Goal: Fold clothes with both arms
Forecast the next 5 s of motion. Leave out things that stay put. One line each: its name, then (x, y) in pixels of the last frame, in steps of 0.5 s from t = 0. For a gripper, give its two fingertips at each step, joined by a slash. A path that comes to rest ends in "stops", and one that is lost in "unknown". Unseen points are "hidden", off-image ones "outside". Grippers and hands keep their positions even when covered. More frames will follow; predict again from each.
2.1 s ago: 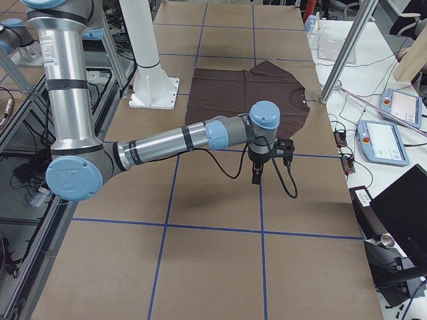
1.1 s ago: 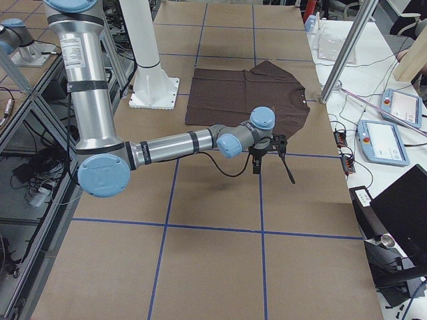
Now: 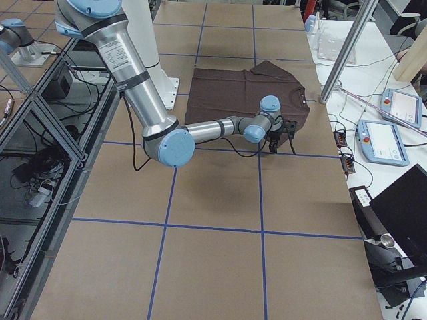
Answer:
robot's left gripper: outside/(249, 0) outside/(249, 0) outside/(249, 0) outside/(249, 0) outside outside (255, 14)/(251, 16) (265, 38)/(266, 42) (267, 54)/(269, 59) (266, 58)/(268, 63) (266, 61)/(268, 64)
robot's right gripper: (278, 141)/(275, 152) (277, 141)/(275, 152) (278, 141)/(277, 149) (280, 139)/(280, 139) (282, 122)/(282, 122) (283, 110)/(282, 111) (281, 92)/(279, 102) (276, 89)/(273, 103) (274, 90)/(270, 105) stops

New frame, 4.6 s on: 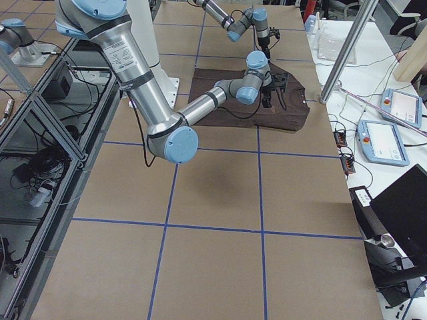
robot's left gripper: (266, 58)/(268, 63) (266, 61)/(268, 64) (269, 63)/(269, 63) (269, 71)/(269, 71) (270, 77)/(271, 79) (250, 68)/(254, 70) (245, 64)/(249, 66) (245, 64)/(249, 66) (245, 64)/(248, 66) (244, 63)/(248, 65) (224, 61)/(229, 63)
robot's right gripper: (273, 91)/(270, 107) (273, 92)/(270, 107) (273, 91)/(269, 107) (272, 92)/(269, 108) (271, 94)/(268, 109) (247, 94)/(242, 108) (206, 101)/(199, 113) (196, 115)/(188, 124) (192, 118)/(185, 125) (188, 121)/(188, 121) (187, 114)/(187, 114)

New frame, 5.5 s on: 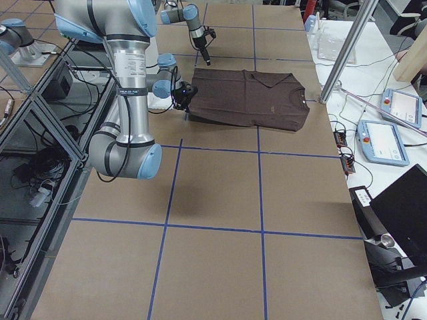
dark brown T-shirt: (248, 99) (248, 99) (248, 99) (248, 99) (248, 99) (243, 98) (237, 98) (235, 98) (240, 99) (249, 102) (256, 101)
robot's left gripper: (206, 61)/(209, 66) (199, 65)/(202, 70) (199, 67)/(200, 71) (198, 68)/(200, 71) (198, 69)/(199, 71) (196, 69)/(196, 70) (193, 62)/(193, 63) (185, 53)/(185, 54) (208, 53)/(208, 53) (244, 59)/(244, 59) (267, 63)/(267, 63)
robot's right gripper: (188, 112)/(187, 112) (187, 113)/(187, 113) (187, 113)/(187, 114) (187, 114)/(187, 114) (187, 113)/(187, 114) (187, 111)/(187, 112) (183, 107)/(183, 108) (174, 104)/(174, 104) (203, 97)/(203, 97) (244, 101)/(244, 102) (276, 119)/(276, 120)

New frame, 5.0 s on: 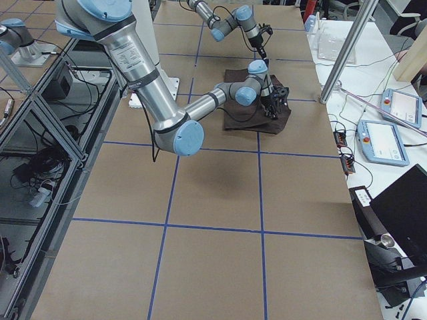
dark brown T-shirt: (256, 101) (258, 102) (259, 103) (259, 103) (259, 103) (259, 103) (257, 104) (252, 106) (241, 110) (216, 116) (213, 117)
robot's left gripper: (266, 63)/(266, 63) (271, 67)/(271, 67) (272, 66)/(274, 69) (273, 62)/(276, 66) (273, 61)/(276, 65) (273, 61)/(275, 65) (272, 62)/(275, 65) (272, 62)/(275, 65) (270, 61)/(273, 63) (262, 61)/(264, 61) (238, 70)/(242, 70)
robot's right gripper: (275, 118)/(275, 119) (285, 127)/(285, 127) (286, 124)/(285, 126) (283, 115)/(280, 123) (254, 121)/(249, 131) (240, 123)/(234, 132) (236, 129)/(234, 132) (232, 127)/(232, 127) (204, 116)/(204, 116) (168, 112)/(167, 114) (188, 104)/(180, 115)

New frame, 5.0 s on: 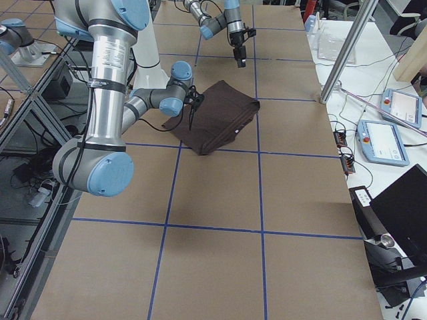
dark brown T-shirt: (213, 117) (213, 117) (213, 117) (213, 116) (220, 110) (237, 100) (254, 92) stops
robot's left gripper: (240, 69)/(243, 68) (222, 81)/(226, 84) (218, 82)/(222, 86) (217, 84)/(219, 86) (231, 77)/(231, 77) (269, 67)/(269, 67) (292, 64)/(294, 65) (268, 50)/(273, 51) (260, 43)/(265, 42) (260, 36)/(266, 34) (260, 36)/(266, 33)
robot's right gripper: (185, 104)/(178, 115) (208, 99)/(197, 113) (209, 99)/(199, 113) (209, 98)/(199, 112) (210, 97)/(200, 111) (214, 96)/(204, 110) (222, 96)/(213, 111) (227, 90)/(218, 103) (221, 89)/(214, 100) (217, 91)/(213, 101) (221, 97)/(218, 106)

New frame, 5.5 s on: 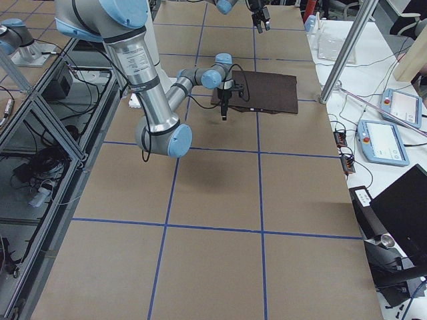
robot's right gripper: (225, 111)/(224, 120) (223, 98)/(219, 109) (220, 93)/(210, 102) (221, 92)/(210, 100) (225, 92)/(214, 100) (225, 93)/(215, 101) (222, 95)/(213, 102) (222, 96)/(213, 102) (222, 95)/(213, 101) (222, 95)/(218, 98) (219, 96)/(219, 96)

